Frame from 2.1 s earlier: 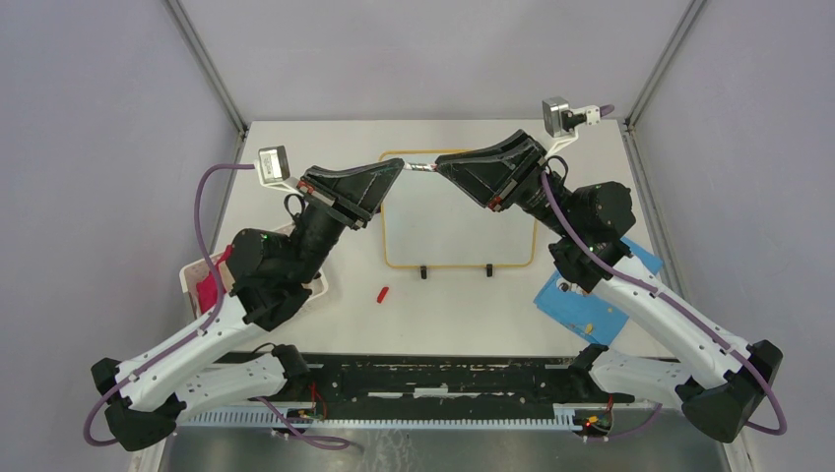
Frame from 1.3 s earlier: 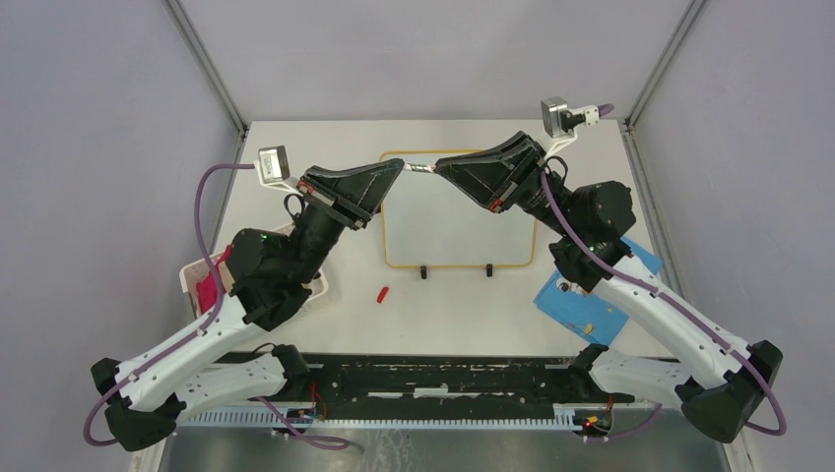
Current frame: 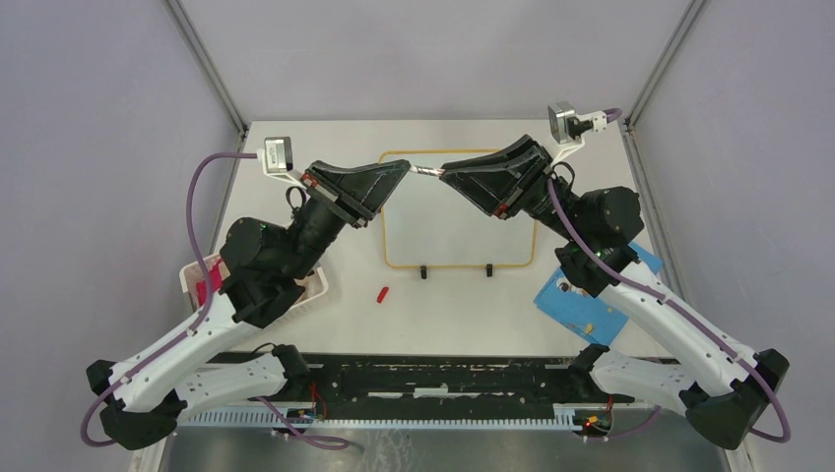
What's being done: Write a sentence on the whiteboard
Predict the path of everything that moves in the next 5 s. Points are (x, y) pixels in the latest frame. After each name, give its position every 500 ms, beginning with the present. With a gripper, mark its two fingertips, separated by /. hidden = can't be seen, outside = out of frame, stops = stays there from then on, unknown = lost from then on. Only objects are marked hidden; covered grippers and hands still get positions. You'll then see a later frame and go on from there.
white marker pen: (438, 172) (441, 175) (443, 179) (468, 187) (509, 198) (517, 214) (496, 216) (467, 209) (458, 213) (463, 214) (473, 220)
robot's left gripper: (407, 159)/(407, 159) (408, 160)/(408, 160) (408, 161)/(408, 161) (392, 178)/(404, 179) (348, 213)/(378, 218) (370, 224)/(408, 236) (365, 233)/(401, 247) (338, 215)/(375, 220) (356, 206)/(382, 206) (345, 205)/(373, 203) (370, 236)/(391, 239)
robot's right gripper: (445, 171)/(444, 165) (447, 171)/(446, 165) (446, 170)/(445, 168) (482, 174)/(483, 171) (521, 187)/(524, 186) (523, 206)/(527, 204) (496, 213)/(500, 211) (469, 200)/(473, 198) (461, 204)/(465, 202) (462, 198)/(465, 196) (471, 217)/(474, 215)

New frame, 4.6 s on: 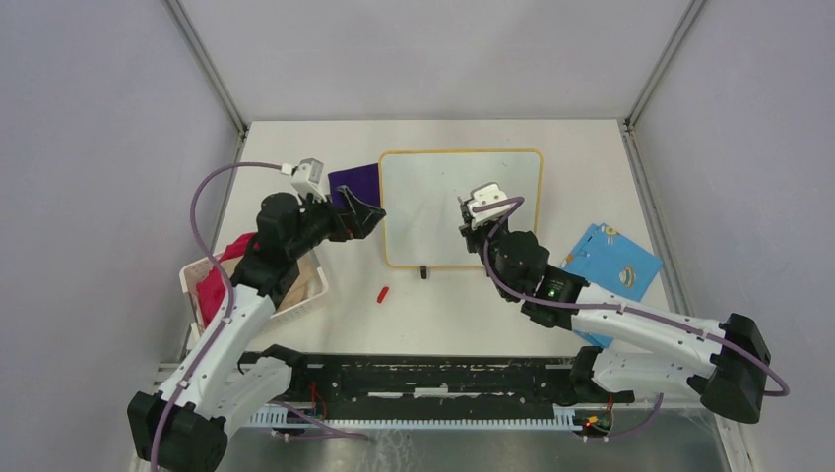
white marker pen: (466, 214) (476, 223) (477, 223) (481, 220) (483, 218) (482, 219) (480, 220) stops
robot's left gripper: (356, 211)/(383, 210) (386, 246)/(407, 252) (407, 274)/(429, 280) (379, 217)/(416, 218) (315, 208)/(357, 194) (280, 173)/(317, 156) (349, 198)/(374, 198) (355, 197)/(379, 199) (365, 199)/(379, 204) (374, 204)/(384, 214) (386, 212)/(391, 220)
robot's right gripper: (463, 204)/(467, 202) (472, 218)/(476, 216) (472, 219)/(476, 217) (480, 220)/(484, 218) (486, 218)/(489, 216) (483, 220)/(486, 218) (482, 221)/(485, 219) (480, 222)/(483, 220) stops

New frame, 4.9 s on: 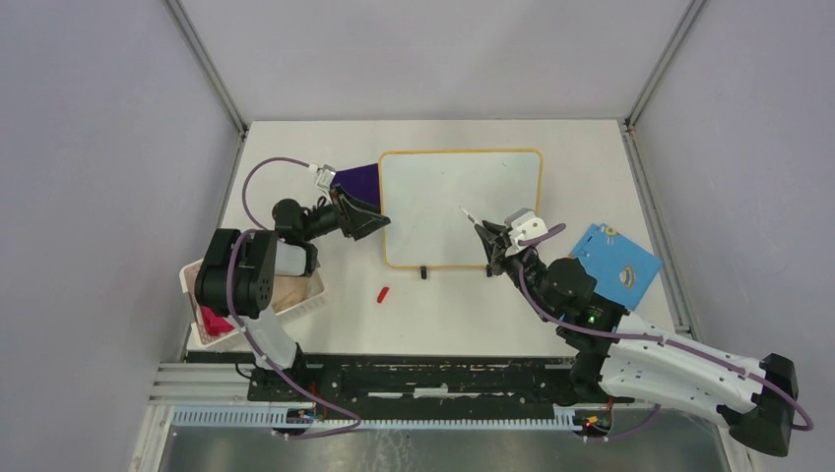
white marker pen: (476, 223) (472, 227) (471, 226) (471, 227) (468, 228) (468, 228) (468, 229) (462, 227) (447, 214) (430, 206) (414, 199)
robot's left gripper: (384, 210)/(389, 219) (393, 218)/(396, 223) (395, 220)/(397, 223) (394, 226)/(398, 229) (395, 222)/(400, 228) (396, 215)/(400, 220) (398, 220)/(400, 223) stops
robot's right gripper: (477, 224)/(480, 222) (473, 226)/(476, 224) (472, 227)/(475, 224) (471, 228)/(475, 226) (470, 229)/(473, 227) (469, 229)/(473, 227) (468, 229)/(471, 227) (465, 230)/(469, 227) (445, 205)/(449, 203) (427, 196)/(430, 194) (415, 190)/(418, 189)

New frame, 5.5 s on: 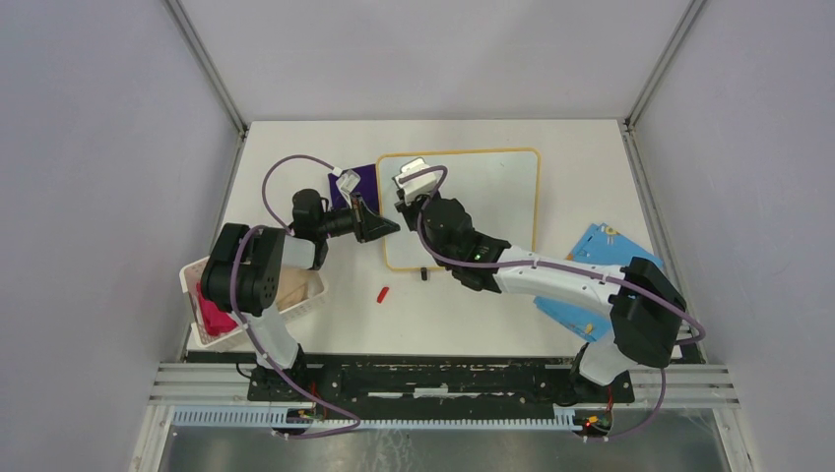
white marker pen: (403, 194) (410, 188) (422, 186) (428, 192) (423, 194) (421, 196) (428, 213) (431, 210) (434, 206) stops
robot's right gripper: (407, 187)/(410, 185) (411, 183)/(414, 182) (423, 184)/(426, 182) (429, 186)/(433, 185) (423, 190)/(426, 188) (423, 191)/(426, 189) (428, 204)/(431, 203) (433, 203)/(436, 201) stops

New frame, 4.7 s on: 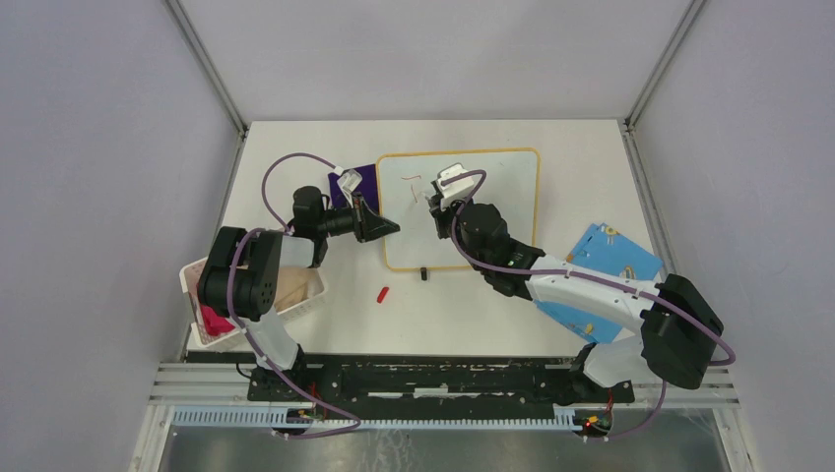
white marker pen: (434, 205) (440, 210) (445, 208) (441, 205) (437, 206) (442, 201) (446, 197) (447, 199) (452, 207) (459, 207) (464, 203)
robot's right gripper: (433, 198)/(437, 197) (439, 204)/(442, 202) (442, 200)/(445, 198) (438, 195)/(441, 194) (434, 197)/(437, 195) (440, 191)/(443, 189) (447, 189)/(450, 187) (447, 190)/(450, 189) (451, 203)/(454, 202) (458, 202)/(461, 201) (465, 197)/(468, 196)

